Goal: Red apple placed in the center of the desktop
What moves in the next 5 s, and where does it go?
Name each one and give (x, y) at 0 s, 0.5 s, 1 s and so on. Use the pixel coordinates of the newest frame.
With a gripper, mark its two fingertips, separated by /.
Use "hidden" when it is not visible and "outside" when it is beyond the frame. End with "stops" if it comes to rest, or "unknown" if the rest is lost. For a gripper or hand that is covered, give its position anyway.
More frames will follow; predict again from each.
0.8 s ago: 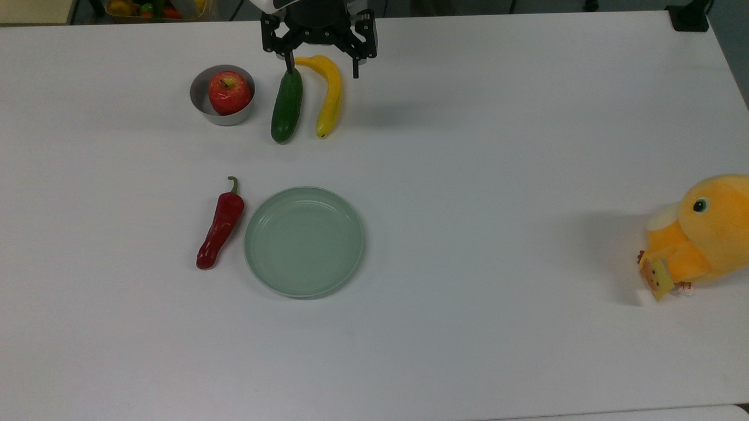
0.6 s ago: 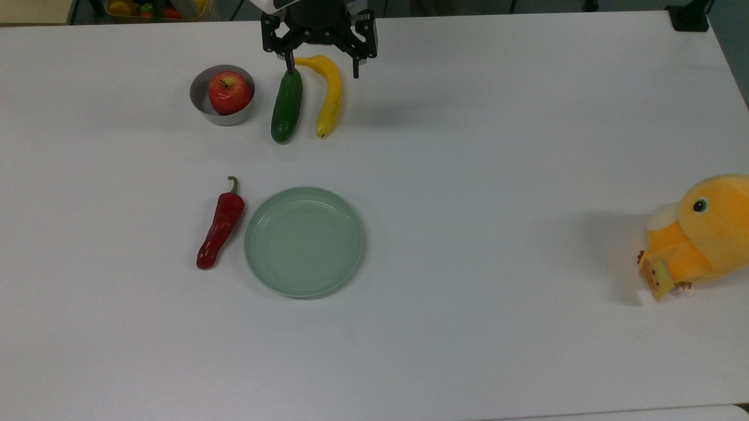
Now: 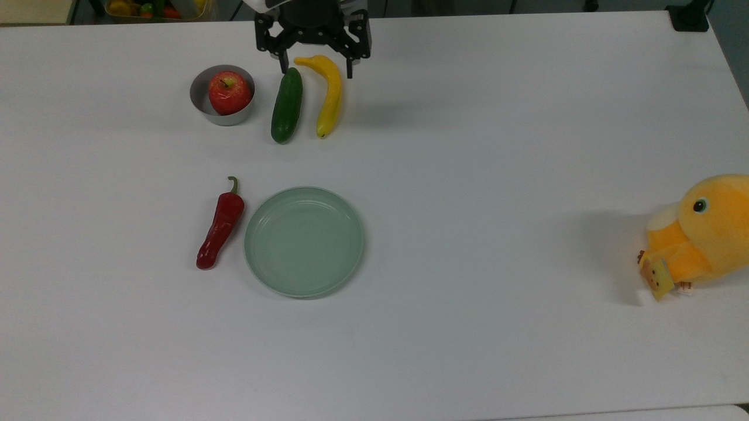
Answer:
red apple: (229, 92) (229, 92) (229, 92) (229, 92) (229, 92) (230, 93) (231, 94) (229, 83) (234, 76) (260, 80) (307, 103)
gripper: (288, 68)/(347, 72) (242, 66)/(300, 72) (211, 66)/(267, 67) (204, 73)/(254, 64) (205, 85)/(253, 75) (210, 88)/(248, 80) (213, 89)/(245, 81) (211, 82)/(244, 75) (213, 65)/(248, 58) (237, 70)/(274, 63) (287, 90)/(325, 86)

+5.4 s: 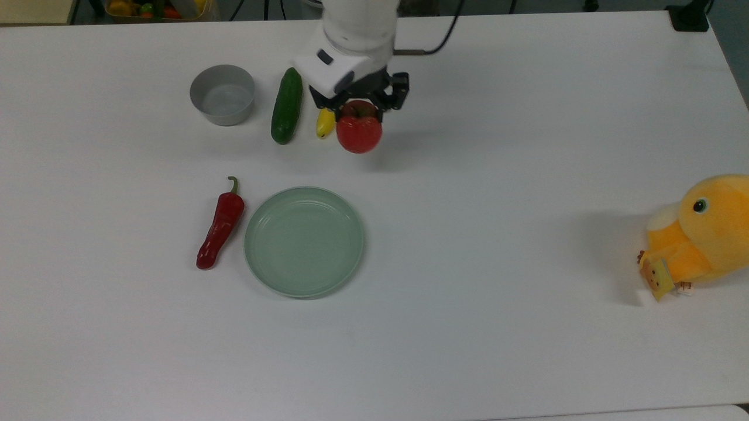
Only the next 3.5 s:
red apple: (359, 126) (384, 155) (385, 167) (373, 173) (367, 174) (374, 175) (380, 177) (380, 176)
gripper: (340, 115)/(377, 116) (369, 141)/(404, 147) (367, 154)/(402, 161) (363, 156)/(402, 163) (356, 153)/(407, 163) (351, 154)/(403, 164) (317, 107)/(375, 115) (295, 66)/(354, 72)

